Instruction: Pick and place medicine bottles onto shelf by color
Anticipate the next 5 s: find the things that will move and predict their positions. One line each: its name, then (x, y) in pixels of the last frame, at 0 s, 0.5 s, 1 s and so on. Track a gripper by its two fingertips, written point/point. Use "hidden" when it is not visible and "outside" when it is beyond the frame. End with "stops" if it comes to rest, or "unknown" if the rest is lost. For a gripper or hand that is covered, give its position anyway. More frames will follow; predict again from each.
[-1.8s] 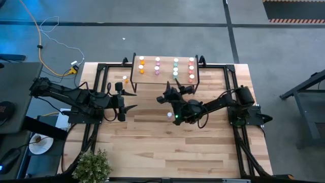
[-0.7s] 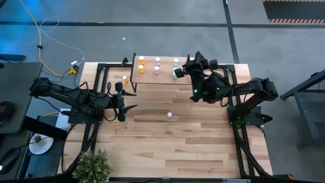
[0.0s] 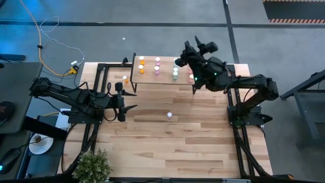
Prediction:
robot's right gripper: (188, 42)/(196, 38) (171, 48)/(177, 42) (177, 51)/(183, 48) (172, 56)/(177, 54) (175, 62)/(180, 60) (174, 66)/(179, 64) (173, 69)/(179, 67) stops

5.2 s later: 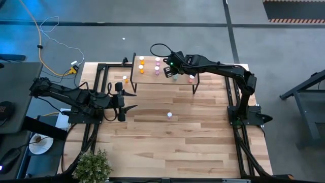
robot's right gripper: (174, 68)/(177, 67) (174, 68)/(177, 67) (173, 68)/(178, 66) (173, 67)/(178, 65) (174, 64)/(179, 62) (175, 68)/(180, 65) (189, 69)/(195, 66) (191, 71)/(197, 68) (195, 78)/(200, 76) (179, 81)/(184, 79) (174, 77)/(179, 75)

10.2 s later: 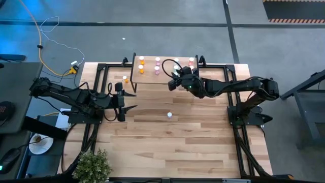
robot's right gripper: (172, 73)/(176, 71) (171, 74)/(176, 71) (172, 81)/(176, 78) (170, 80)/(175, 77) (172, 79)/(178, 77) (173, 75)/(177, 73) stops

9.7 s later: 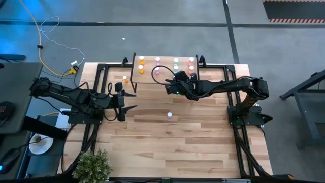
robot's left gripper: (136, 96)/(137, 105) (136, 96)/(137, 105) (136, 96)/(137, 105) (136, 96)/(137, 105) (136, 96)/(137, 105) (136, 96)/(137, 105) (135, 96)/(136, 105) (130, 96)/(131, 104) (124, 91)/(125, 99) (118, 80)/(122, 88) (110, 69)/(114, 76)
robot's right gripper: (173, 78)/(177, 76) (173, 78)/(177, 76) (173, 78)/(179, 75) (172, 77)/(178, 74) (171, 75)/(178, 72) (172, 73)/(178, 70) (175, 79)/(180, 75) (178, 94)/(183, 89) (183, 101)/(188, 96) stops

